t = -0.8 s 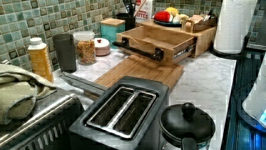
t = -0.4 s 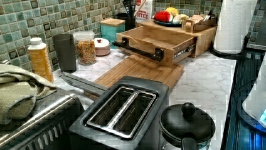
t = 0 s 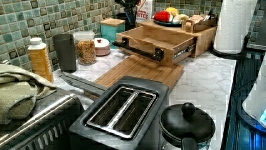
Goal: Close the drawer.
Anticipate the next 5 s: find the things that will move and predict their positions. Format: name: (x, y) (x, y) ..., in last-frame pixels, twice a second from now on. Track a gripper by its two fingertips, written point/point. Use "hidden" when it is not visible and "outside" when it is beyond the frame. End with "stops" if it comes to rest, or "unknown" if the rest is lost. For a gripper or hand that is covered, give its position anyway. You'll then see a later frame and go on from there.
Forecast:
wooden drawer with black handle: (155, 44) (155, 44) (155, 44) (155, 44) (155, 44) (155, 44) (156, 44) (159, 42) (164, 40) (172, 36) (177, 34)
black robot gripper: (131, 23)/(133, 24) (128, 34)/(131, 34) (125, 44)/(128, 45) (124, 48)/(126, 49) (123, 49)/(126, 50) (122, 51)/(125, 51) (126, 51)/(128, 52) (130, 51)/(132, 52) (136, 48)/(139, 49) (146, 44)/(148, 45) (152, 41)/(155, 42)

